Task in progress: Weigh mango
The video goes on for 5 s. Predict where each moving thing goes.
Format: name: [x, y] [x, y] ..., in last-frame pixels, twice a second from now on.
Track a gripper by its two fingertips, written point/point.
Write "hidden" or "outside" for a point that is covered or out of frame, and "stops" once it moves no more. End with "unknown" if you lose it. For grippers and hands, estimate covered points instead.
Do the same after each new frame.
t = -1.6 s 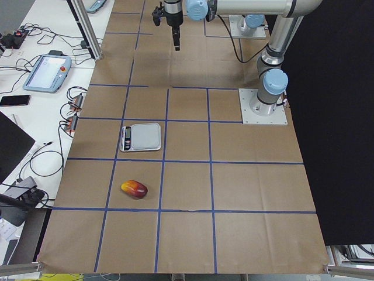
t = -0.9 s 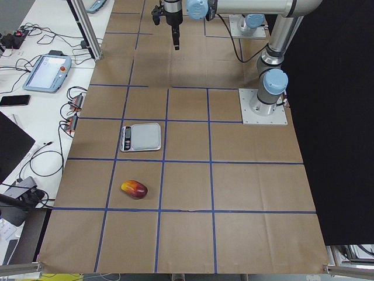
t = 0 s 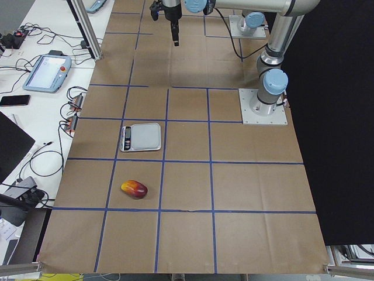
robot's left gripper: [177, 47]/[176, 35] [171, 50]/[170, 38] [157, 71]/[157, 58] [145, 101]/[146, 87] [139, 122]/[138, 106] [140, 138]/[138, 122] [145, 165]/[143, 147] [130, 188]/[133, 169] [124, 191]/[130, 173] [125, 190]/[131, 172] [130, 197]/[135, 179]

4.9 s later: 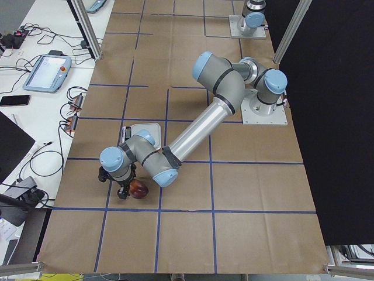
red-yellow mango: [136, 189] [135, 190] [135, 191] [135, 191] [133, 177] [130, 158] [128, 139] [132, 135] [138, 134] stops
robot's left gripper: [128, 194]/[134, 177] [132, 199]/[137, 181] [133, 199]/[139, 182] [136, 199]/[140, 185] [134, 199]/[138, 186] [128, 188]/[131, 175] [127, 149]/[128, 138] [138, 140]/[138, 130] [141, 141]/[142, 132] [142, 141]/[143, 128] [145, 127]/[146, 113]

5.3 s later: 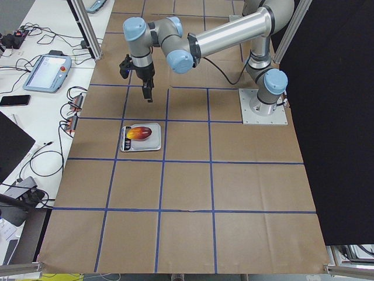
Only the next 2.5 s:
robot's left gripper: [151, 102]/[152, 88] [162, 65]/[162, 52] [169, 51]/[169, 39] [182, 48]/[182, 37] [185, 50]/[185, 39] [185, 51]/[185, 39]

